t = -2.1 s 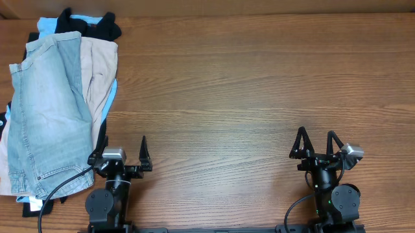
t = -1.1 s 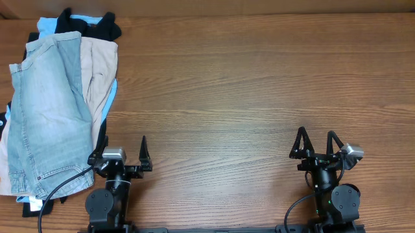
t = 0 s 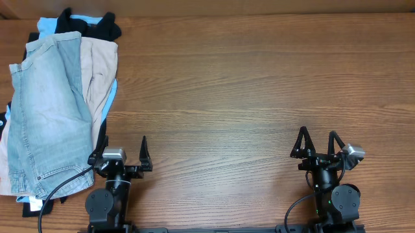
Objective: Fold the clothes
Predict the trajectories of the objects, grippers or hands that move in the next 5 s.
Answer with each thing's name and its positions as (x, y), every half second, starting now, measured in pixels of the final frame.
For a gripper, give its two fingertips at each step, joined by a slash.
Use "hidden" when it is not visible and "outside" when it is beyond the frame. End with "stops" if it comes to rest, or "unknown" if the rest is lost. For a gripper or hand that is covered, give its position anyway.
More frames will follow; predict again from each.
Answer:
light blue denim shorts: (51, 117) (51, 117) (51, 117) (51, 117) (51, 117) (51, 117) (51, 117) (51, 117) (53, 116) (83, 109) (163, 98)
robot's left gripper: (109, 137)/(144, 137) (104, 138)/(139, 136) (104, 134)/(141, 136) (71, 107)/(120, 109) (86, 93)/(127, 91) (34, 130)/(71, 113) outside/(22, 132) (19, 154)/(38, 140) (38, 136)/(38, 136) (113, 77)/(113, 77) (265, 88)/(272, 95)
robot's right gripper: (303, 128)/(331, 133) (307, 125)/(335, 128) (300, 128)/(331, 122) (324, 61)/(372, 53) (276, 45)/(312, 44) (264, 60)/(296, 61) (263, 63)/(295, 64) (262, 64)/(294, 65) (264, 64)/(295, 65) (307, 59)/(336, 74) (354, 64)/(382, 87)

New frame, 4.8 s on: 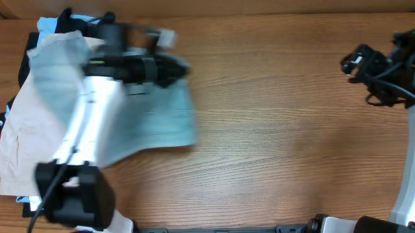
light blue denim shorts: (115, 101) (218, 94) (232, 93) (232, 93) (232, 93) (232, 93) (235, 85) (238, 75) (241, 65) (250, 98) (246, 58)
robot's left gripper: (195, 70)/(195, 70) (257, 94)/(279, 110) (182, 85)/(213, 90) (168, 127)/(200, 130) (170, 137)/(199, 139) (169, 130)/(197, 133) (175, 125)/(194, 127) (185, 131)/(185, 131) (175, 55)/(176, 55) (134, 57)/(134, 57) outside
robot's right gripper: (345, 62)/(373, 84) (355, 62)/(383, 85) (317, 89)/(346, 107) (289, 130)/(314, 146) (282, 133)/(304, 145) (282, 140)/(299, 150) (276, 143)/(290, 151) (282, 150)/(283, 150) (322, 78)/(323, 78) (372, 80)/(373, 80) outside

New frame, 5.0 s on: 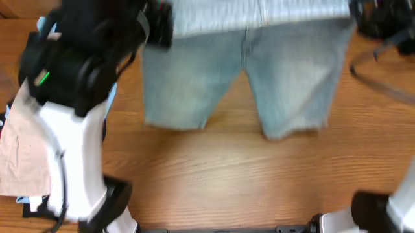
light blue denim shorts: (246, 58) (236, 14) (234, 53) (237, 74) (237, 94) (235, 111) (235, 111) (235, 111) (235, 111) (235, 111) (263, 116)
robot's left gripper: outside outside (177, 49)/(177, 49) (184, 90)/(184, 90) (173, 137)/(189, 139) (160, 133)/(190, 139) (169, 56)/(204, 67) (143, 46)/(186, 60) (154, 45)/(192, 57) (164, 50)/(200, 60) (164, 50)/(199, 59)
robot's right gripper: outside outside (313, 37)/(313, 37) (313, 79)/(314, 80) (314, 141)/(319, 144) (308, 125)/(328, 136) (262, 113)/(284, 117) (241, 128)/(274, 132) (232, 133)/(259, 135) (233, 142)/(260, 141) (277, 124)/(302, 137)

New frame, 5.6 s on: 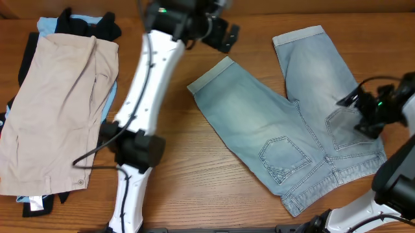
light blue denim shorts: (297, 122) (297, 122) (297, 122) (261, 117) (228, 113) (213, 117) stops
robot's left gripper: (216, 23)/(243, 39) (282, 54)/(300, 76) (278, 68)/(293, 91) (254, 70)/(272, 89) (178, 87)/(203, 98) (164, 92)/(190, 101) (139, 43)/(176, 51) (96, 91)/(143, 85) (90, 170)/(118, 140) (97, 171)/(108, 147) (108, 168)/(119, 152)
robot's right gripper: (339, 99)/(356, 122) (349, 74)/(367, 97) (350, 73)/(368, 95) (341, 72)/(360, 93) (313, 67)/(337, 83) (291, 70)/(317, 85) (309, 70)/(339, 89) (334, 115)/(366, 143) (290, 127)/(321, 144) (258, 134)/(290, 143) (259, 134)/(289, 142)

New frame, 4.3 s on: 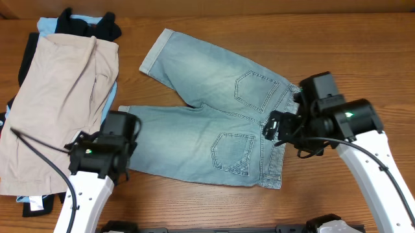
light blue denim shorts: (213, 117) (213, 117) (213, 117) (213, 117) (213, 116) (217, 111) (223, 103) (229, 94) (229, 91) stops
robot's left gripper: (100, 177)/(117, 148) (99, 165)/(110, 148) (115, 167)/(122, 157) (118, 161)/(120, 158) (118, 156)/(118, 156) (115, 146)/(116, 145) (116, 122)/(116, 122) (147, 53)/(147, 53) (154, 45)/(158, 44) (141, 41)/(171, 33) (141, 54)/(173, 54)
robot's right gripper: (263, 133)/(295, 143) (259, 134)/(289, 142) (260, 134)/(287, 142) (256, 176)/(277, 186) (260, 183)/(274, 192) (276, 183)/(276, 183) (282, 177)/(283, 177) (304, 132)/(304, 133) (303, 103)/(306, 105) (296, 91)/(320, 111) (286, 115)/(309, 133)

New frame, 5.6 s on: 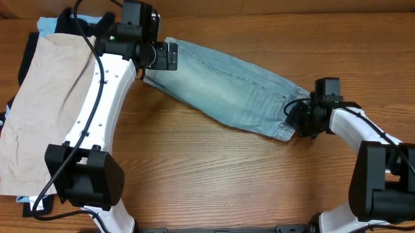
light blue denim shorts: (227, 89) (261, 93) (259, 90) (252, 87) (227, 86) (205, 84) (201, 83) (195, 83) (201, 86) (241, 91) (265, 95)
robot's left gripper: (141, 58)/(173, 59) (152, 58)/(183, 60) (198, 77)/(198, 77) (192, 88)/(192, 88) (191, 88)/(191, 88) (191, 88)/(191, 88) (177, 86)/(177, 86) (138, 39)/(138, 39) (137, 39)/(138, 39) (137, 40)/(137, 40) (144, 40)/(144, 40)
robot's right gripper: (289, 122)/(291, 125) (334, 102)/(337, 104) (326, 95)/(329, 96) (325, 89)/(328, 90) (248, 68)/(251, 68) (202, 66)/(205, 67) (214, 60)/(229, 66) (206, 78)/(222, 83) (179, 104)/(199, 105) (236, 91)/(257, 100) (307, 81)/(323, 96)

